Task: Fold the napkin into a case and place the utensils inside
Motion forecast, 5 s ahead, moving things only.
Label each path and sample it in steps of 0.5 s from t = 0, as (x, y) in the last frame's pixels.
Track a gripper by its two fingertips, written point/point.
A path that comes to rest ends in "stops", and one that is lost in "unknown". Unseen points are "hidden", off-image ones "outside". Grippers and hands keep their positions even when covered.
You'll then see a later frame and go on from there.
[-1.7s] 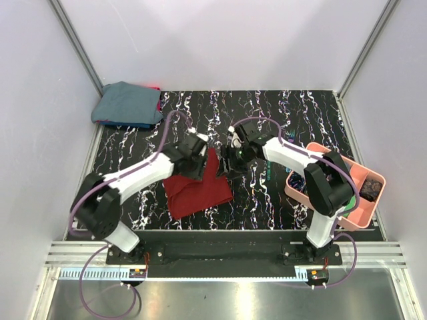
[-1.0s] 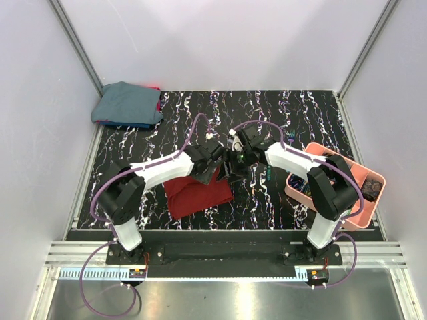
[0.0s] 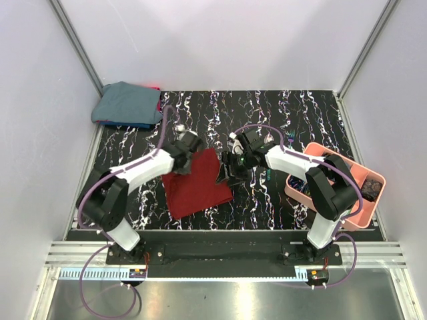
robot's left gripper: (179, 169)/(180, 170) (151, 156)/(168, 152) (174, 162)/(177, 161) (171, 163)/(174, 162) (166, 172)/(167, 171) (164, 194)/(169, 192) (168, 174)/(170, 173) (164, 184)/(165, 183) (159, 188)/(161, 187) (143, 179)/(159, 172) (154, 187)/(161, 184)
robot's right gripper: (217, 183)/(227, 184) (217, 184)/(227, 185) (219, 189)/(222, 189) (228, 193)/(233, 194) (231, 197)/(234, 198) (250, 169)/(260, 169) (201, 156)/(209, 156) (183, 156)/(186, 158) (178, 148)/(180, 149) (188, 138)/(192, 141) (208, 142)/(214, 144)

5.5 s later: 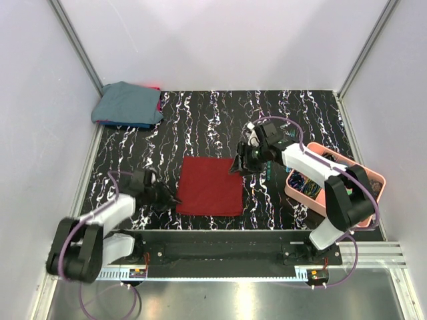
robot's left gripper: (178, 204)/(181, 202) (182, 201)/(191, 196) (183, 202)/(192, 199) (182, 213)/(190, 211) (185, 216)/(188, 215) stops
robot's right gripper: (230, 173)/(240, 175) (246, 200)/(255, 202) (248, 203)/(255, 206) (247, 203)/(254, 205) (247, 202)/(252, 204) (246, 206)/(251, 208) (247, 206)/(248, 207) (230, 189)/(230, 189) (198, 168)/(198, 168) (191, 166)/(191, 166) (189, 168)/(189, 168)

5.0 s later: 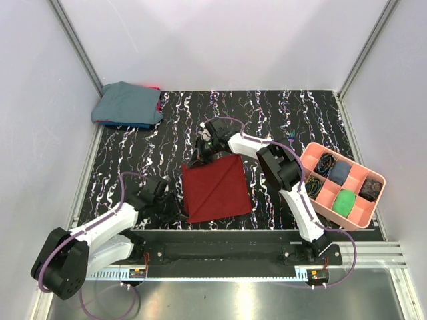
robot's left gripper: (185, 218)/(188, 216) (182, 198)/(187, 195) (193, 200)/(195, 200) (189, 213)/(191, 212) (189, 214)/(190, 214) (188, 202)/(193, 199) (192, 212)/(193, 211) (190, 219)/(191, 218) (188, 219)/(190, 217) (177, 170)/(187, 165) (177, 172)/(187, 169)
robot's right gripper: (189, 168)/(189, 168) (185, 164)/(189, 166) (214, 157)/(219, 160) (224, 160)/(227, 162) (233, 155)/(235, 157) (238, 146)/(244, 149) (211, 171)/(215, 173) (207, 184)/(210, 186) (227, 161)/(232, 163) (217, 162)/(231, 163) (231, 189)/(238, 189)

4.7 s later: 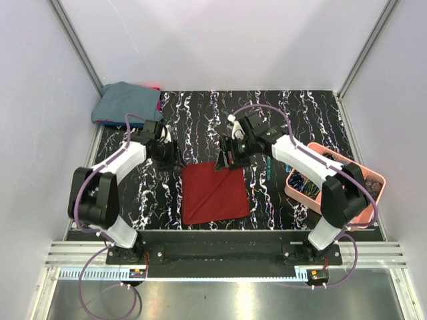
dark red napkin: (214, 191) (214, 189) (214, 181) stops
robot's right gripper: (217, 169)/(230, 169) (235, 193)/(239, 193) (235, 174)/(240, 174) (236, 172)/(243, 172) (234, 180)/(241, 180) (223, 189)/(230, 188) (195, 202)/(203, 198) (195, 212)/(202, 207) (196, 211)/(202, 207) (195, 214)/(201, 209) (195, 215)/(201, 210)

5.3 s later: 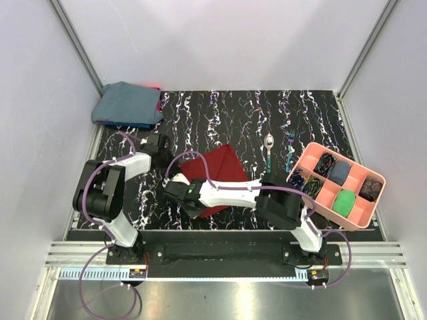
dark red napkin: (216, 181) (194, 182) (134, 188) (150, 196) (173, 194) (182, 195) (183, 195) (188, 194) (194, 193) (199, 192) (199, 192)
robot's left gripper: (181, 169)/(181, 169) (168, 167)/(168, 167) (114, 149)/(114, 149) (158, 155)/(158, 155) (196, 160)/(196, 160) (199, 147)/(212, 143) (166, 180)/(181, 176) (157, 189)/(172, 182) (166, 174)/(179, 167) (168, 174)/(170, 172) (156, 167)/(167, 159)
robot's right gripper: (198, 211)/(199, 211) (187, 206)/(187, 206) (128, 201)/(128, 201) (175, 205)/(175, 205) (206, 205)/(206, 205) (216, 213)/(222, 213) (212, 203)/(221, 202) (221, 201)/(221, 201) (235, 193)/(237, 193) (239, 191)/(245, 191) (188, 196)/(203, 190)

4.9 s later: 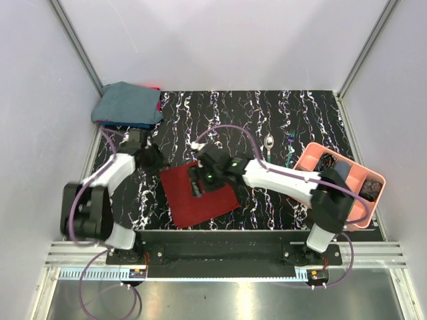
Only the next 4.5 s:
dark red napkin: (199, 192) (199, 192) (199, 192) (199, 192) (203, 196) (210, 188) (216, 187) (218, 187) stops
robot's left gripper: (161, 171)/(170, 165) (109, 168)/(120, 150) (109, 173)/(119, 154) (109, 174)/(119, 155) (122, 173)/(134, 157) (150, 172)/(162, 161) (168, 180)/(179, 168) (176, 176)/(188, 163) (188, 166)/(192, 162) (202, 163)/(202, 163)
robot's right gripper: (194, 194)/(208, 188) (166, 199)/(180, 193) (165, 205)/(177, 198) (175, 200)/(175, 200) (178, 203)/(178, 203) (191, 187)/(191, 187) (200, 185)/(200, 185) (205, 187)/(205, 187) (207, 188)/(207, 188) (213, 189)/(213, 189)

